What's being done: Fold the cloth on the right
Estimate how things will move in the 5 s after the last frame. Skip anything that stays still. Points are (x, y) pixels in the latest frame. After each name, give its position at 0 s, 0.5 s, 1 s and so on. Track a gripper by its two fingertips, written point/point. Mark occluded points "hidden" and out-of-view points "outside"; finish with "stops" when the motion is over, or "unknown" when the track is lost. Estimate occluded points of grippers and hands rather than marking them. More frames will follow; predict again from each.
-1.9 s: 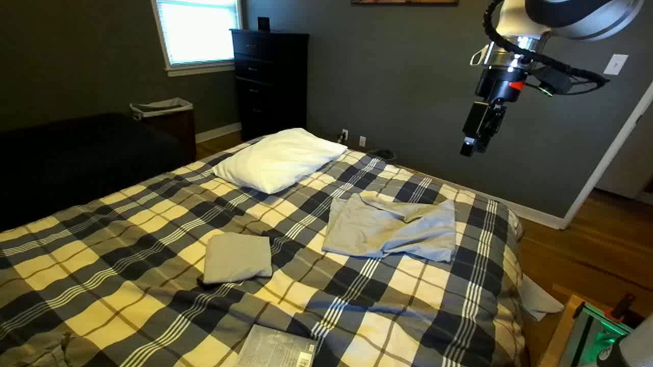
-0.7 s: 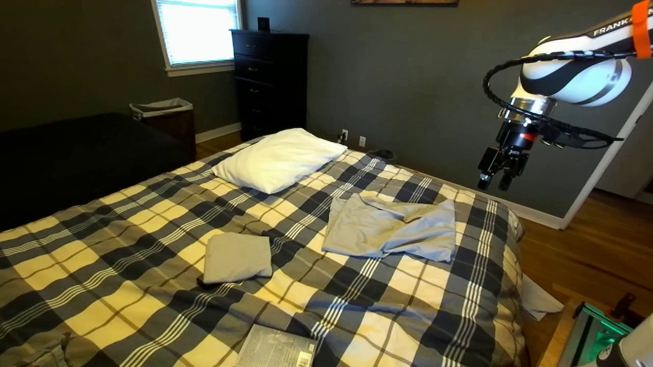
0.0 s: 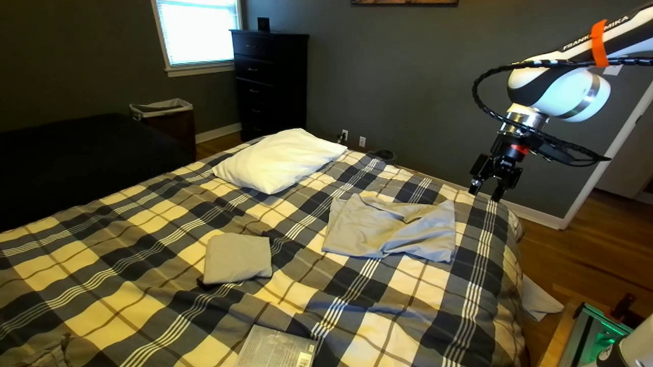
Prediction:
gripper: (494, 200)/(474, 195) (484, 226)/(461, 218) (478, 241)/(455, 235) (474, 246)/(451, 239) (462, 255)/(442, 248) (447, 255)/(432, 249) (444, 257)/(440, 255) (475, 258)/(474, 257) (474, 243)/(474, 243) (424, 231)/(424, 231) (408, 220)/(408, 220)

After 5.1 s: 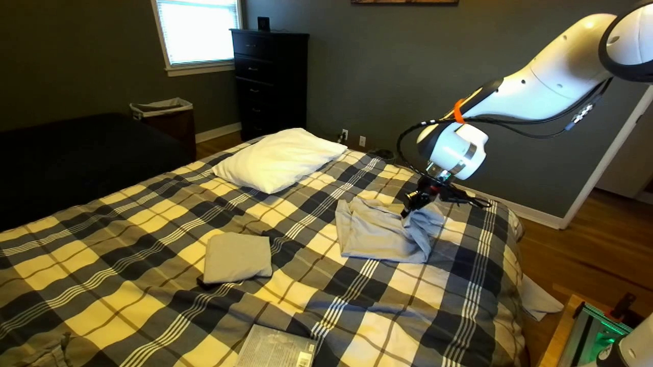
large grey cloth: (388, 231) (377, 231) stops
gripper: (403, 217)/(403, 217) (372, 228)/(372, 228) (356, 234)/(355, 234) (355, 236)/(349, 237) (362, 231)/(349, 233) (413, 211)/(395, 211) (417, 207)/(398, 204) (411, 203)/(390, 195) (404, 212)/(385, 201) stops

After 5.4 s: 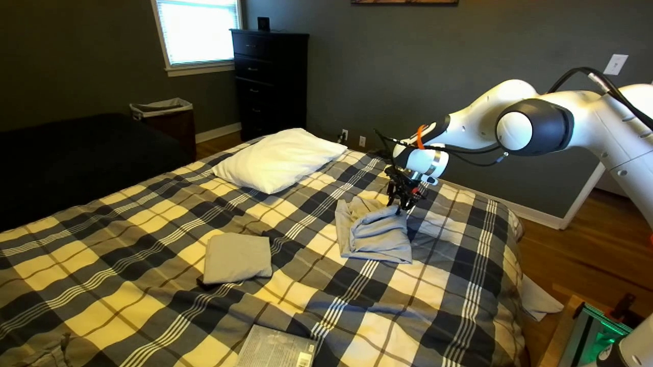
gripper: (398, 214)/(389, 206) (392, 209)/(392, 209) (371, 194)/(371, 194) (361, 186)/(361, 186) (340, 171)/(340, 171) (354, 193)/(345, 187) (363, 209)/(344, 200) (365, 218)/(343, 211) (376, 229)/(353, 224) (402, 231)/(378, 227) (411, 238)/(386, 235)

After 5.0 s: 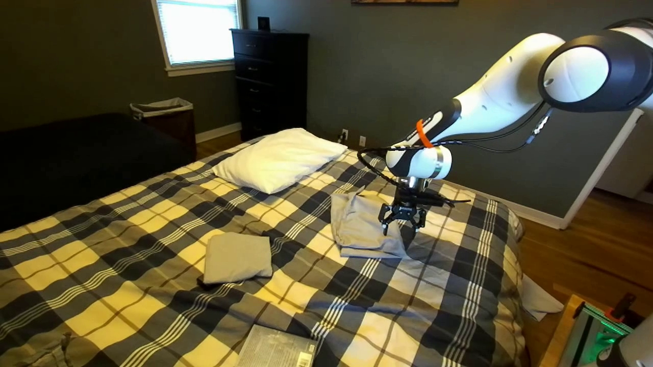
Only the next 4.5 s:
large grey cloth: (366, 226) (366, 226) (366, 226) (366, 226) (367, 227) (374, 234) (379, 238) stops
gripper: (411, 238)/(386, 235) (417, 245)/(394, 237) (415, 245)/(394, 238) (406, 250)/(386, 243) (399, 255)/(390, 251) (403, 263)/(403, 262) (424, 271)/(420, 270) (437, 263)/(417, 258) (435, 220)/(411, 214) (415, 217)/(391, 215)

